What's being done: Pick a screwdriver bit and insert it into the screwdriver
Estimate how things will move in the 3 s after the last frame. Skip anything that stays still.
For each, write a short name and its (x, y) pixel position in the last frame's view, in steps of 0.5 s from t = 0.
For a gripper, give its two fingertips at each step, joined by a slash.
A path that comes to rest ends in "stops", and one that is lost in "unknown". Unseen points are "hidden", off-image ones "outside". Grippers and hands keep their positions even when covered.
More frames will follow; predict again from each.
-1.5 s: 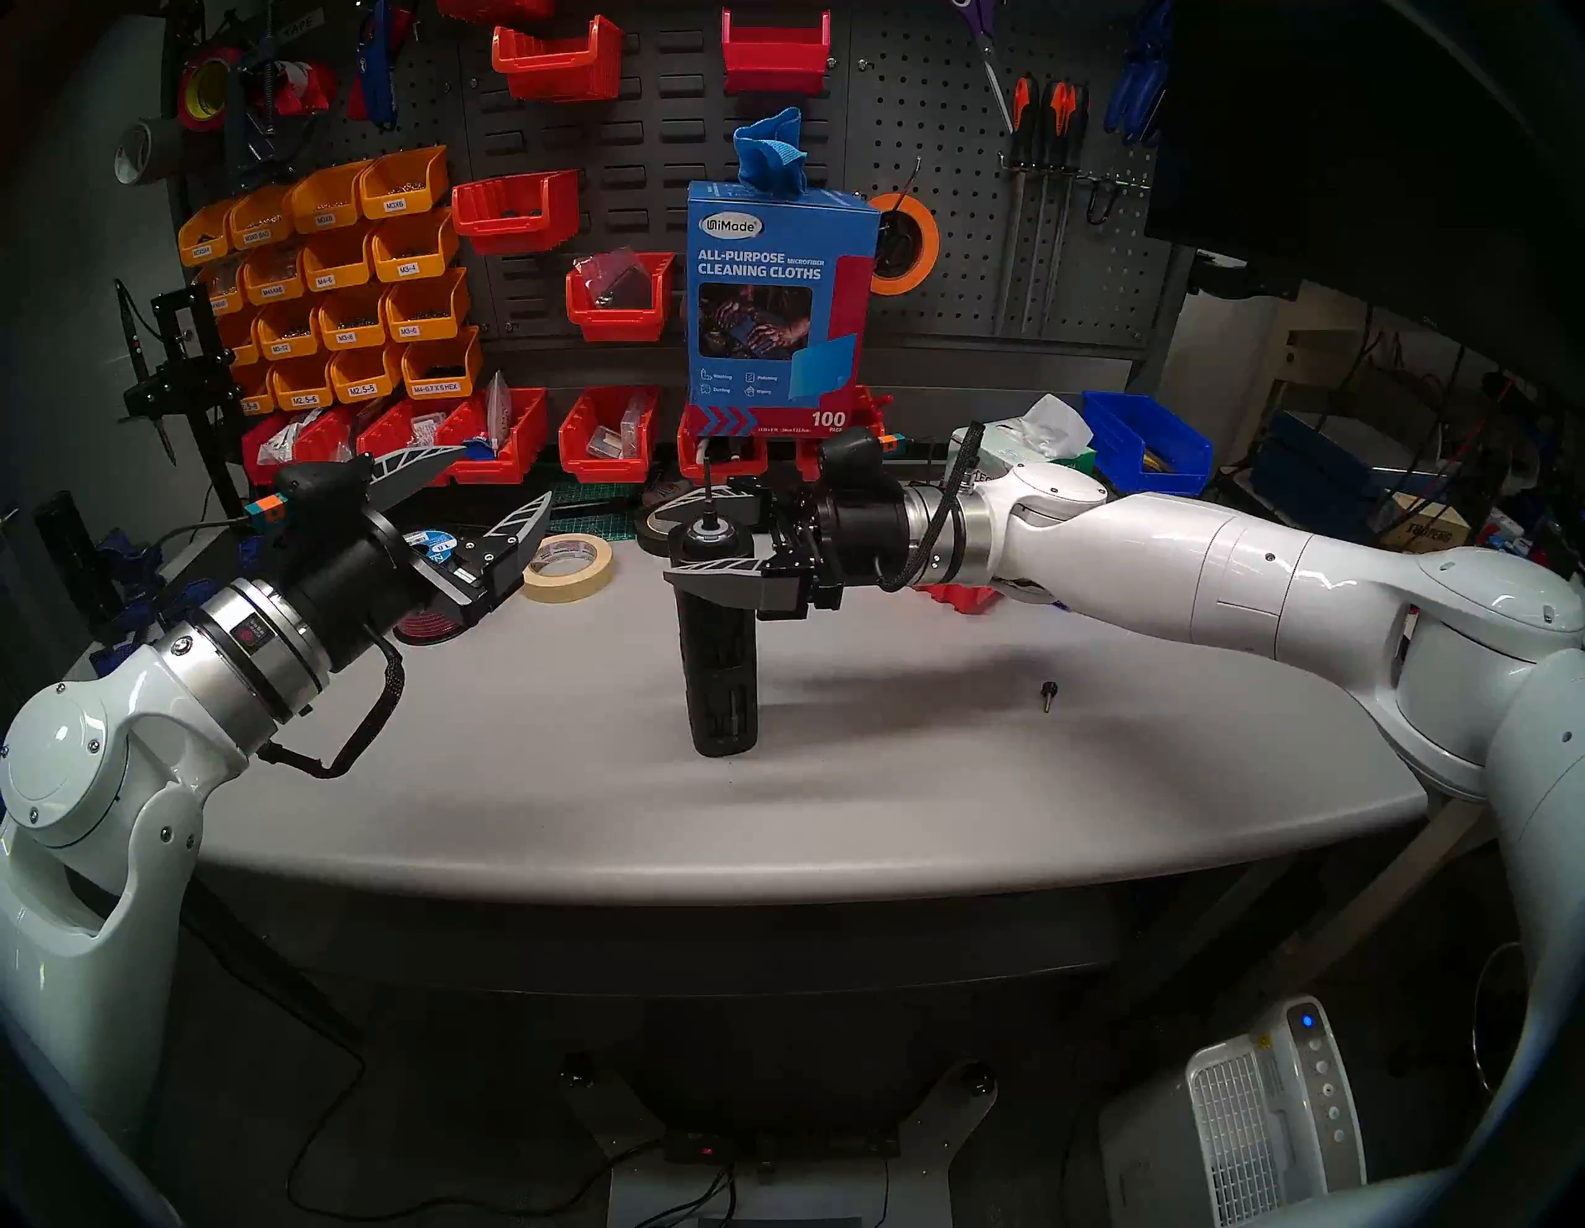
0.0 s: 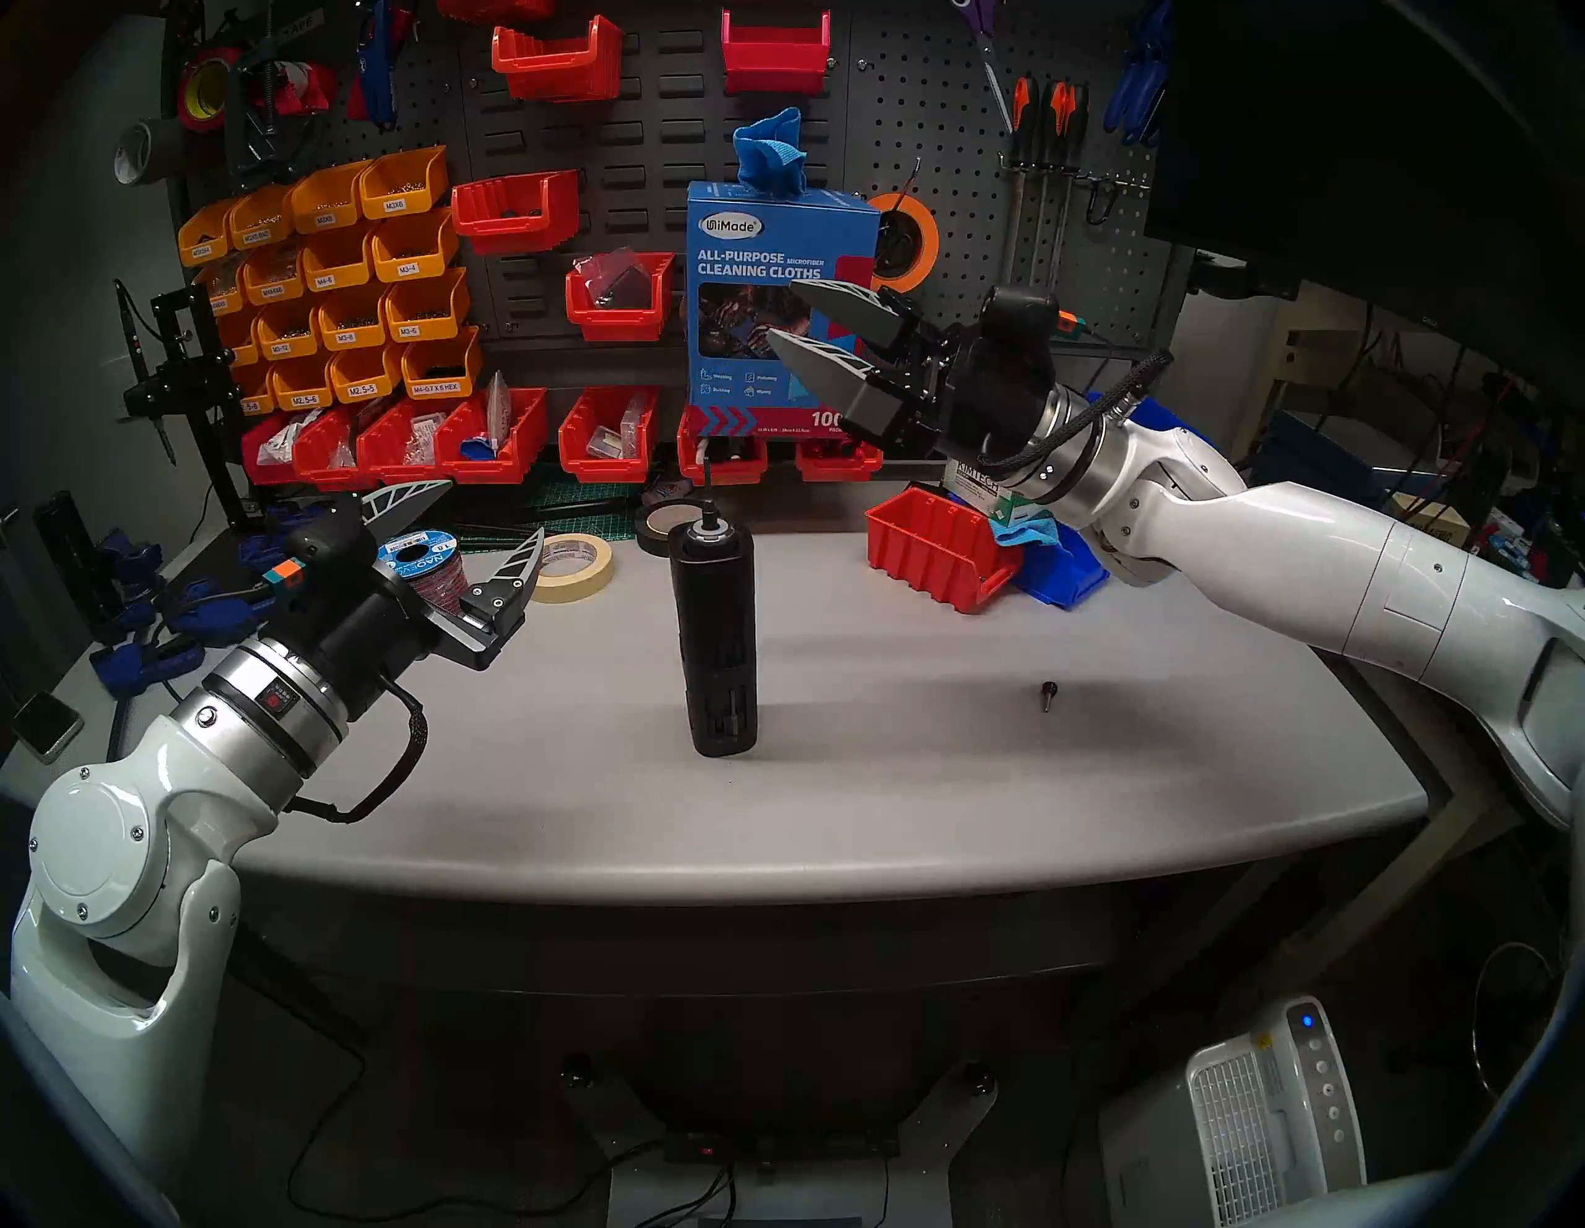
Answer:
robot's left gripper: (416, 502)/(512, 554) (439, 509)/(535, 568) (438, 503)/(536, 568) (435, 518)/(534, 584) stops
robot's right gripper: (851, 314)/(841, 364) (922, 340)/(901, 381) (970, 397)/(939, 437) (1000, 445)/(961, 483) (1003, 455)/(963, 493) stops

